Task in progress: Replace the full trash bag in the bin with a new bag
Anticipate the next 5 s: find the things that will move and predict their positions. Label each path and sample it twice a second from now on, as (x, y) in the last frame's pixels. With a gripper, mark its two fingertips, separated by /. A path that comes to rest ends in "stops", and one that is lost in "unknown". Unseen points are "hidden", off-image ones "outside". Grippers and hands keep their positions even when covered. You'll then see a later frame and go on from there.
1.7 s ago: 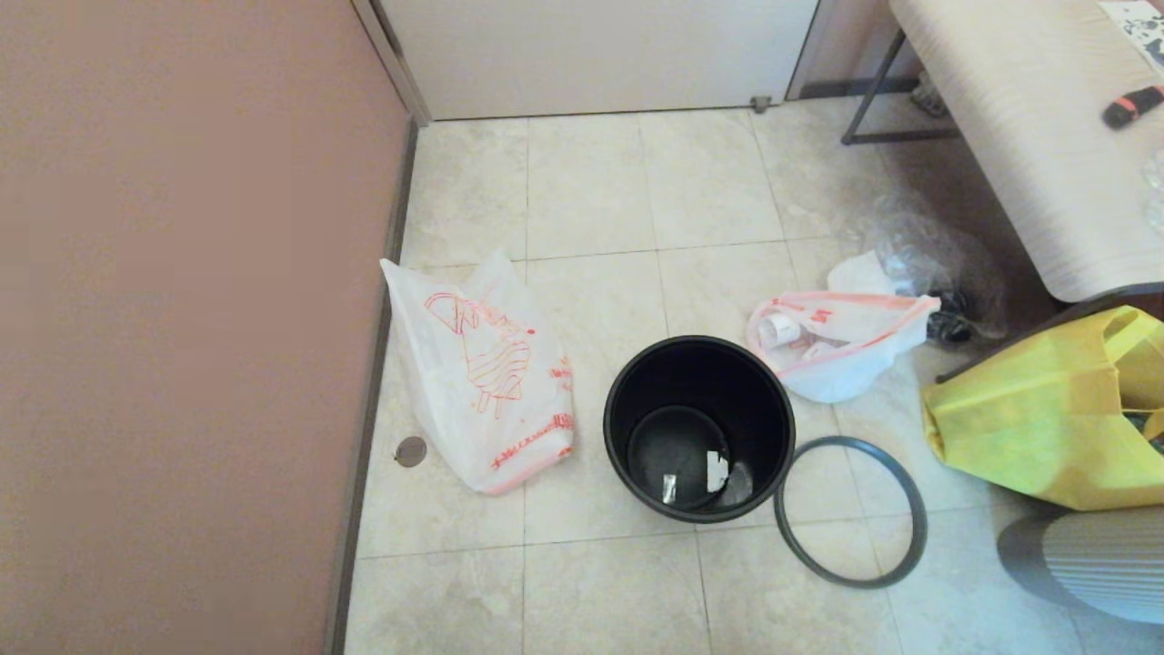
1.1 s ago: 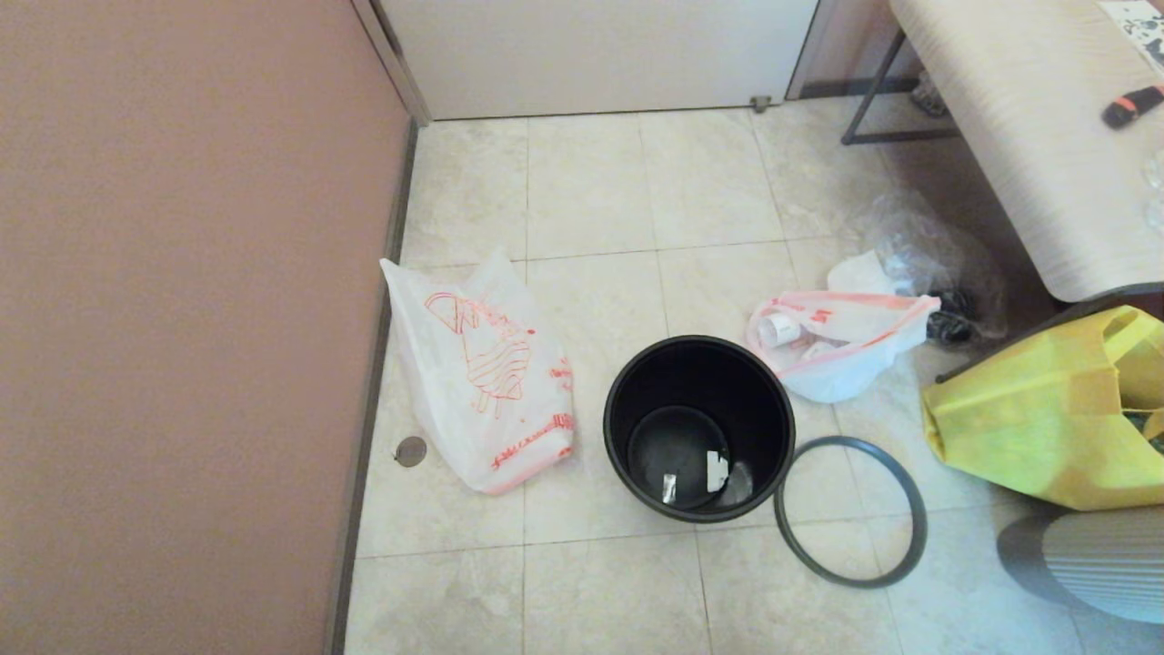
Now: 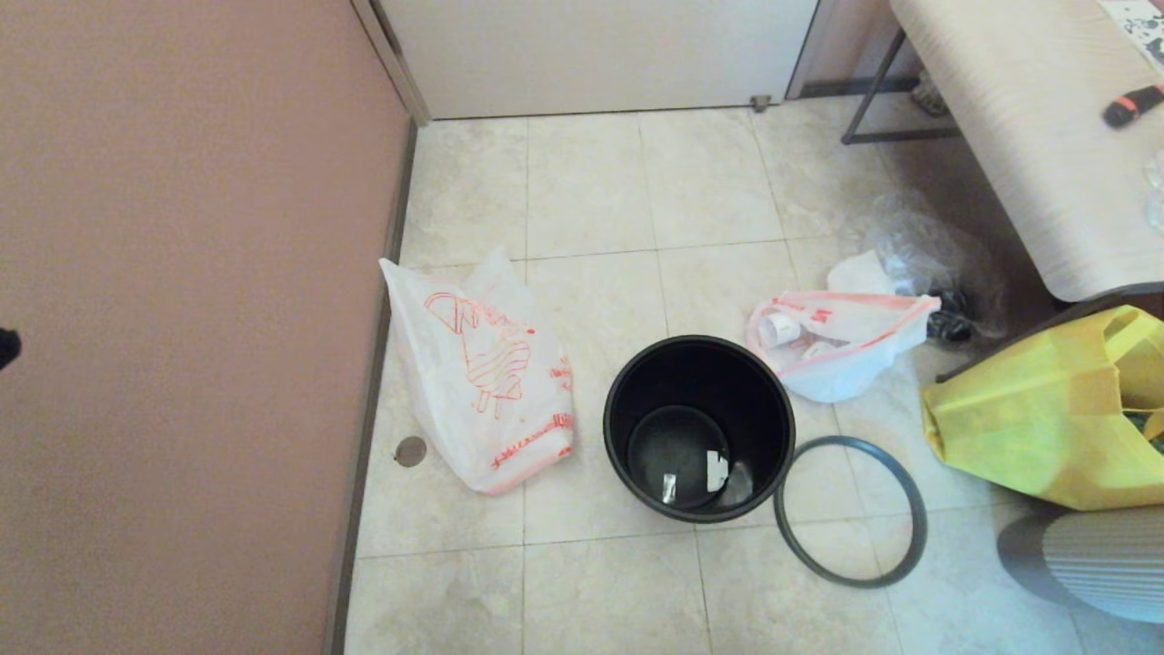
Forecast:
robot's left gripper: (4, 341)/(7, 342) (253, 371)/(255, 372) (402, 420)/(403, 421) (456, 463)/(461, 465) (476, 471)/(510, 493) (490, 464)/(533, 493) (488, 446)/(534, 473) (490, 446)/(537, 474) (491, 425)/(538, 451) (496, 432)/(517, 444) (495, 442)/(496, 443)

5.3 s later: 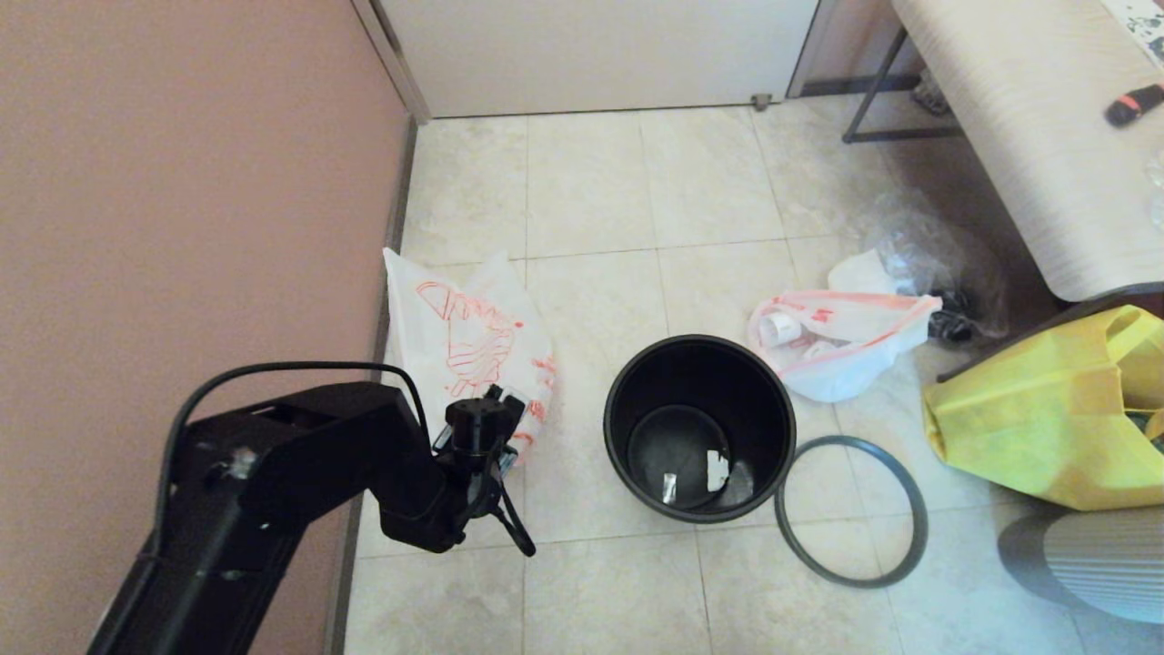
empty white trash bag with red print: (469, 362) (459, 347) (448, 331) (442, 318) (492, 333) (542, 348) (629, 397) (655, 388) (654, 373) (654, 378) (660, 383)
robot's left gripper: (480, 430)/(481, 431) (443, 346)/(444, 347) (355, 261)/(357, 263) (379, 211)/(381, 213) (410, 210)/(413, 211) (439, 133)/(442, 133) (565, 251)/(568, 252) (552, 236)/(555, 236) (542, 271)/(544, 272) (520, 290)/(522, 291) (551, 292)/(553, 292)

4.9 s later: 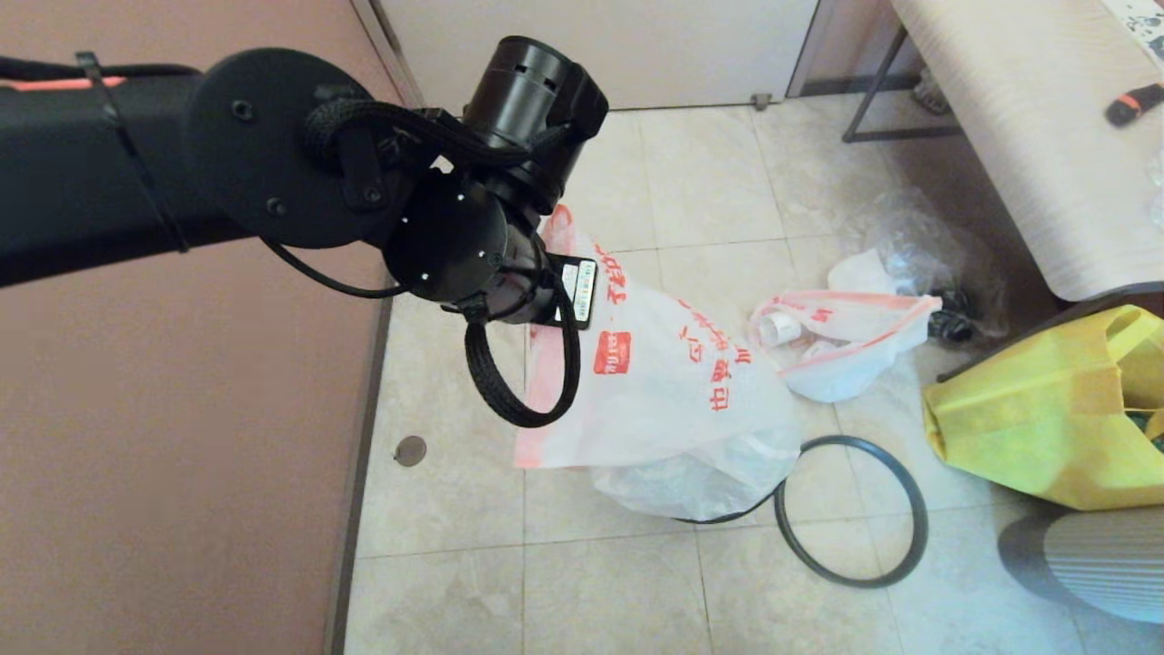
empty white trash bag with red print: (658, 384) (663, 379) (674, 375) (682, 372) (682, 371) (665, 379) (649, 388) (660, 397) (671, 406) (683, 413) (693, 413)
robot's left gripper: (544, 298)/(546, 298) (561, 262)/(563, 262) (578, 226)/(580, 227) (596, 252)/(598, 253) (588, 256)/(590, 256) (580, 263)/(581, 263) (612, 308)/(614, 308) (634, 327)/(635, 327) (628, 345)/(630, 345) (642, 348)/(643, 348) (658, 347)/(659, 347)
robot's right gripper: outside outside outside outside (895, 449)/(897, 449) (759, 422)/(760, 422) (735, 423)/(736, 423) (773, 404)/(775, 403) (855, 429)/(856, 429) (814, 433)/(839, 426) (778, 480)/(843, 451)

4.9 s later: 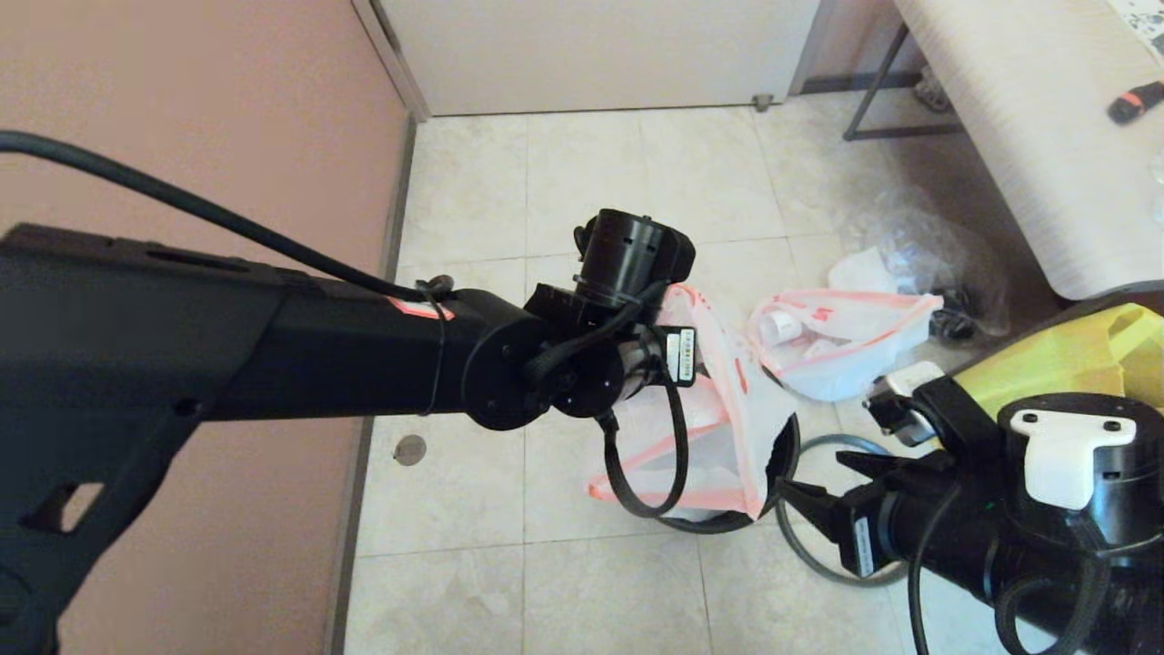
empty white trash bag with red print: (693, 413) (691, 415) (686, 410) (681, 405) (686, 402) (698, 404) (715, 410) (716, 413) (718, 419) (719, 424) (703, 433)
robot's left gripper: (656, 346)/(658, 346) (654, 351)/(656, 351) (644, 339)/(646, 339) (652, 338)/(654, 339) (661, 334)/(663, 334) (666, 336)/(668, 336) (686, 357)/(688, 358) (691, 364)/(693, 364) (688, 365)/(690, 365) (656, 356)/(668, 360) (553, 390)/(615, 417)
robot's right gripper: (780, 478)/(842, 451) (757, 494)/(835, 448) (745, 524)/(823, 459) (735, 480)/(816, 420) (756, 475)/(843, 423) (799, 426)/(896, 392) (829, 412)/(931, 385) (797, 434)/(893, 400) (806, 438)/(858, 418) (829, 441)/(830, 441) (821, 440)/(823, 439)

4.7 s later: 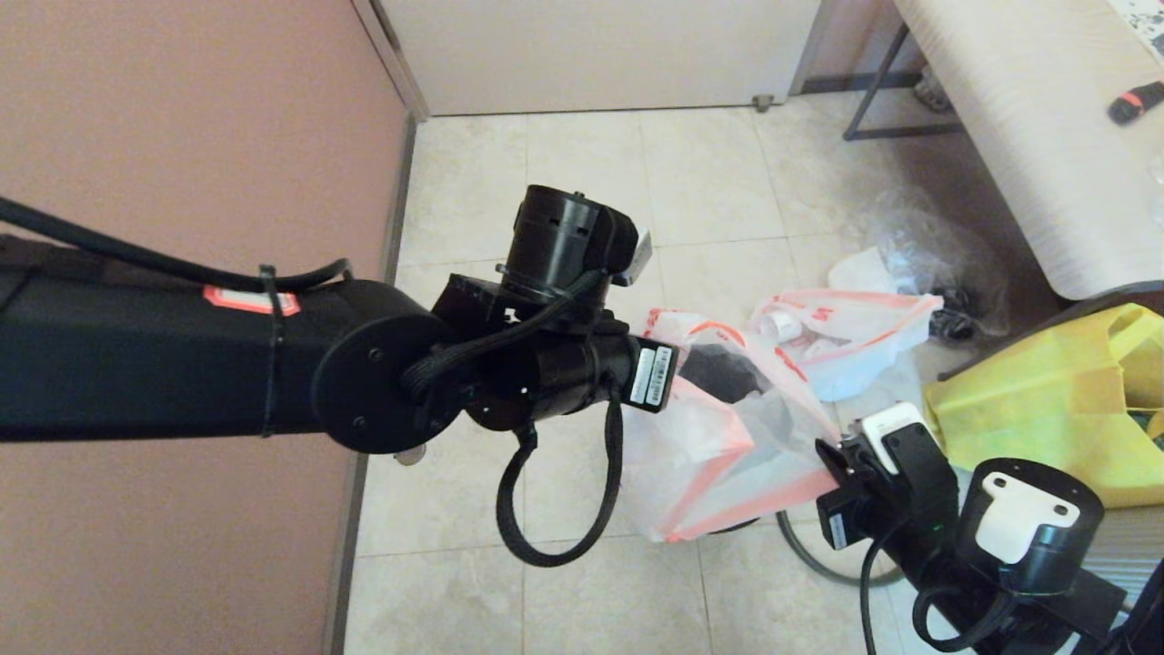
empty white trash bag with red print: (720, 426) (687, 439) (654, 453) (648, 457) (651, 455) (655, 453) (659, 448) (677, 424) (684, 404) stops
robot's left gripper: (624, 350)/(667, 363) (493, 449)/(566, 484) (443, 423)/(540, 461) (460, 576)/(499, 590) outside (558, 606)/(604, 621) (543, 553)/(622, 568) (547, 474)/(633, 483) (555, 414)/(641, 425) (544, 428)/(634, 439) (545, 425)/(605, 429)
robot's right gripper: (824, 443)/(826, 442) (815, 435)/(817, 435) (804, 438)/(805, 437) (801, 409)/(803, 409) (798, 393)/(799, 392) (799, 391)/(801, 390) (801, 390)/(803, 389) (804, 388)/(805, 388) (819, 378)/(820, 378) stops

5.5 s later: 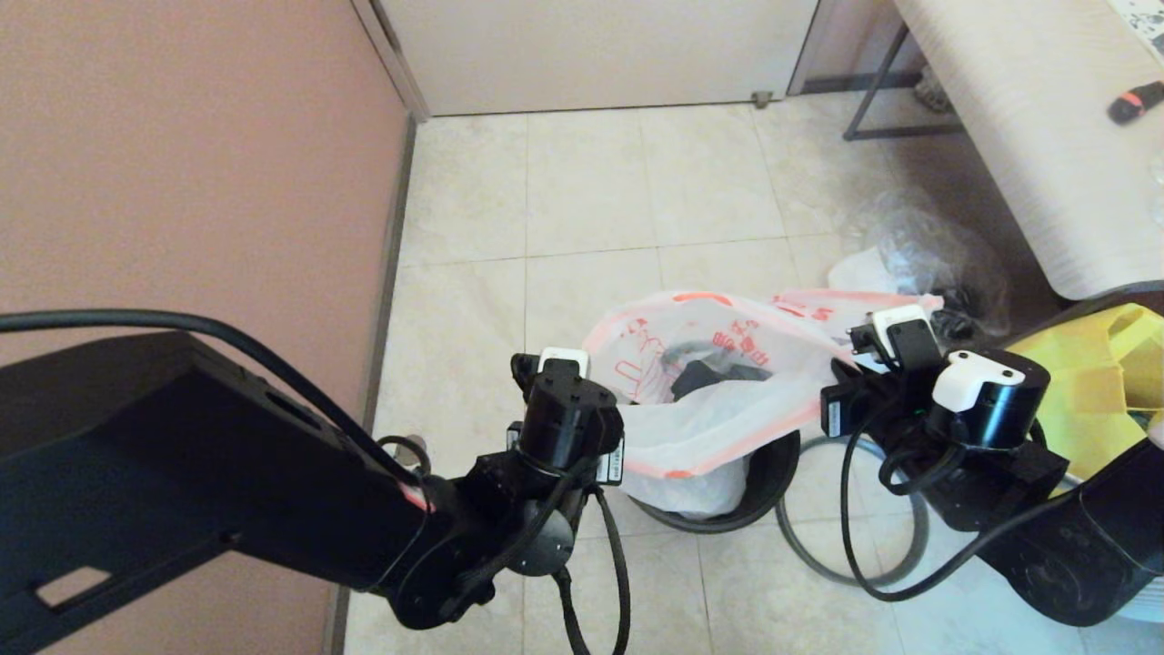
empty white trash bag with red print: (700, 397) (702, 444) (699, 466) (705, 456) (713, 423) (714, 416) (706, 419) (700, 425) stops
black trash bin: (702, 437) (702, 437) (702, 437) (702, 428) (703, 405) stops
robot's left gripper: (579, 421)/(580, 421) (575, 476)/(577, 476) (579, 520)/(580, 521) (575, 472)/(577, 472) (592, 430)/(594, 430) (595, 432)/(596, 432) (581, 450)/(582, 450) (569, 449)/(600, 452) (558, 501)/(621, 518) (563, 521)/(606, 534) (550, 517)/(551, 517)
robot's right gripper: (838, 362)/(840, 361) (854, 446)/(856, 446) (837, 504)/(839, 504) (822, 469)/(823, 468) (824, 427)/(825, 427) (837, 410)/(838, 410) (837, 423)/(838, 423) (817, 440)/(851, 429) (813, 501)/(879, 474) (809, 528)/(848, 507) (755, 518)/(757, 517)

